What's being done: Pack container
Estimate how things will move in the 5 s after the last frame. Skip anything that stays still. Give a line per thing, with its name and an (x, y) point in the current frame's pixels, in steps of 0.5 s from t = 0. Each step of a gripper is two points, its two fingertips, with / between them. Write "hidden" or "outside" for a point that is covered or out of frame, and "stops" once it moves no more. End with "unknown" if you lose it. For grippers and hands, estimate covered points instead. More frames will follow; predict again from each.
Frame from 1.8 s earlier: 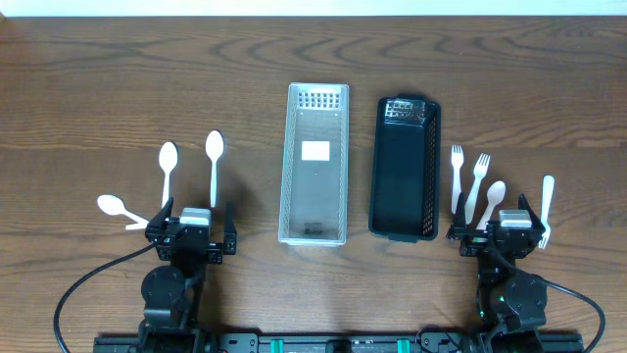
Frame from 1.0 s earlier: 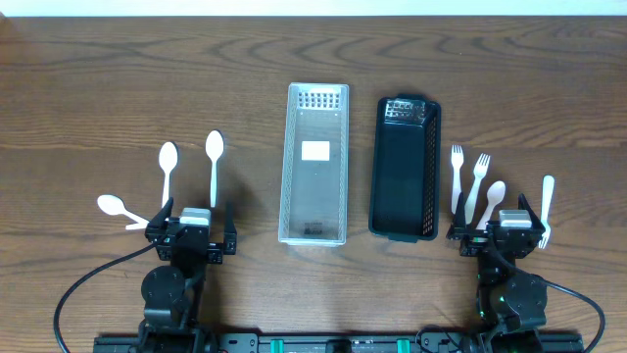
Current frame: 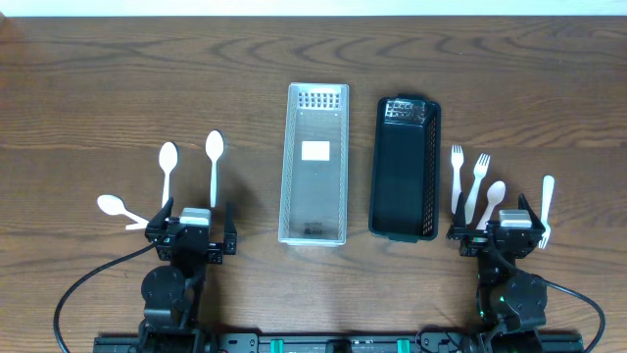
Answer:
clear plastic basket: (315, 164) (315, 164) (315, 164) (315, 164) (315, 164) (315, 164) (313, 164) (310, 164) (306, 164) (301, 164) (301, 164)
black plastic basket: (406, 168) (406, 168) (406, 168) (406, 168) (406, 168) (405, 168) (396, 168) (385, 168) (374, 168) (366, 168) (366, 168)
robot's left gripper: (173, 200)/(226, 205) (173, 200)/(226, 205) (178, 212)/(229, 215) (175, 175)/(228, 175) (193, 184)/(231, 183) (197, 184)/(227, 183) (197, 184)/(227, 183) (197, 184)/(227, 183) (197, 184)/(227, 183) (190, 184)/(234, 183) (187, 184)/(237, 183)
robot's right gripper: (462, 194)/(519, 196) (459, 194)/(515, 195) (439, 200)/(489, 198) (444, 150)/(497, 153) (464, 154)/(472, 155) (443, 163)/(443, 163) (420, 161)/(420, 161) (414, 172)/(414, 172) (402, 169)/(402, 169) (408, 161)/(416, 162) (478, 148)/(518, 162)

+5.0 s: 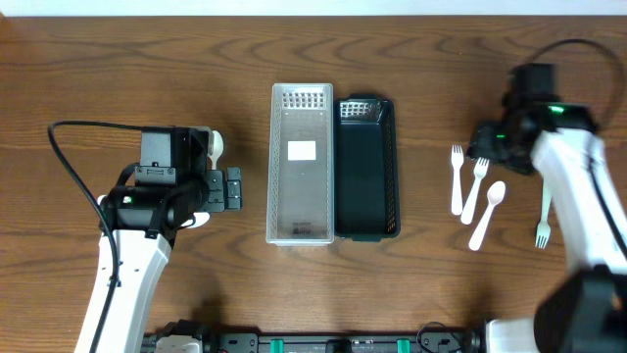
pale mint plastic fork: (546, 211) (546, 211) (546, 211) (546, 211) (544, 211) (541, 210) (543, 210) (542, 195) (499, 105) (378, 121) (369, 137)
robot's right gripper: (478, 148)/(518, 162) (509, 169)/(559, 193) (525, 200)/(568, 229) (512, 214)/(553, 241) (517, 214)/(551, 236) (525, 223)/(541, 233) (530, 224)/(538, 230) (526, 222)/(534, 228) (480, 124)/(490, 126) (373, 143)/(383, 143) (358, 168)/(376, 169)

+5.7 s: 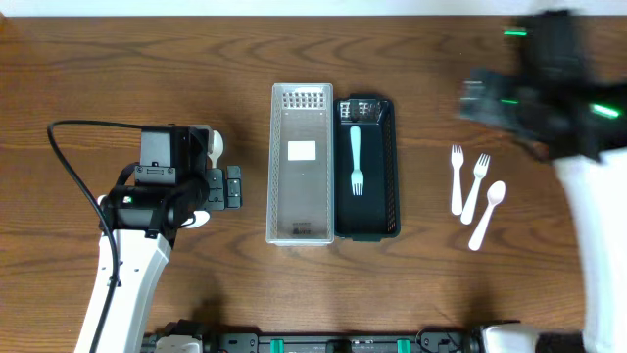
white plastic spoon: (487, 215) (487, 215) (487, 215) (488, 216) (493, 219) (496, 223) (500, 223) (495, 142) (377, 145) (375, 160) (372, 175)
robot's right gripper: (487, 97)/(542, 118) (518, 168)/(556, 201) (493, 190)/(527, 219) (487, 200)/(518, 226) (487, 207)/(517, 227) (497, 215)/(507, 221) (501, 216)/(504, 218) (492, 127)/(495, 128) (373, 140)/(376, 140) (352, 164)/(370, 164) (429, 88)/(459, 94)

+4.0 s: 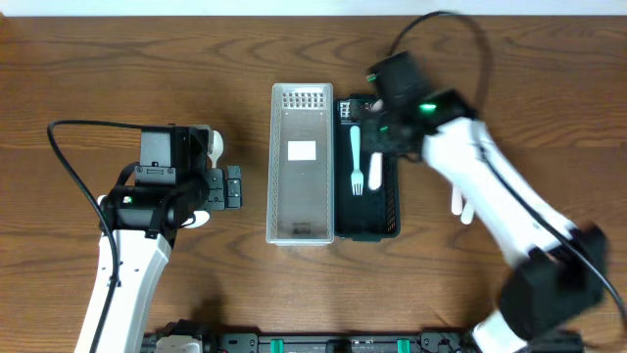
white plastic spoon: (377, 145) (375, 160) (372, 175) (370, 184) stops
white plastic fork: (475, 188) (475, 188) (475, 188) (475, 188) (475, 188) (478, 191) (480, 193) (464, 180) (405, 123) (380, 157) (361, 185)
robot's right gripper: (373, 140)/(376, 140) (352, 164)/(370, 164) (429, 88)/(459, 94) (498, 146)/(524, 158) (480, 172)/(503, 183) (472, 184)/(494, 196) (480, 189)/(484, 191) (472, 176)/(475, 177) (390, 123)/(394, 123) (349, 160)/(365, 160) (415, 110)/(436, 114)

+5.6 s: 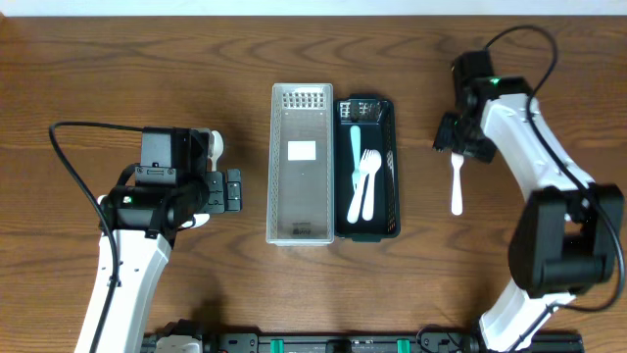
white plastic fork: (457, 179) (457, 179) (457, 179) (457, 179) (457, 179) (442, 176) (380, 149) (358, 182) (350, 187) stops
robot's left gripper: (187, 186)/(237, 185) (187, 186)/(237, 185) (187, 186)/(237, 185) (187, 186)/(237, 185) (187, 186)/(237, 185) (187, 186)/(237, 185) (187, 187)/(237, 186) (187, 189)/(237, 188) (179, 180)/(232, 179) (177, 149)/(229, 147) (181, 145)/(232, 143)
robot's right gripper: (445, 150)/(474, 158) (451, 163)/(478, 169) (449, 170)/(473, 176) (453, 172)/(465, 175) (458, 174)/(459, 174) (446, 159)/(447, 159) (373, 144)/(375, 144) (351, 164)/(365, 162) (390, 132)/(417, 132) (454, 138)/(489, 144) (511, 150)/(559, 161)

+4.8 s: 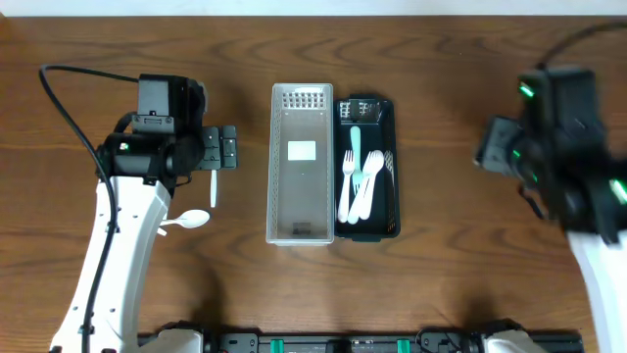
thin-handled white spoon: (214, 168) (214, 168) (214, 168) (214, 168) (214, 168) (214, 168) (216, 167) (220, 161) (267, 160) (305, 166) (312, 182)
robot's left gripper: (177, 145)/(229, 144) (191, 141)/(238, 140) (201, 160)/(245, 159) (192, 167)/(235, 164) (195, 170)/(235, 168) (208, 173)/(223, 173) (214, 169)/(218, 169) (215, 172)/(217, 172) (280, 137)/(281, 137) (302, 161)/(307, 163) (282, 146)/(312, 155)
robot's right gripper: (491, 133)/(533, 141) (491, 172)/(538, 183) (480, 166)/(528, 177) stops

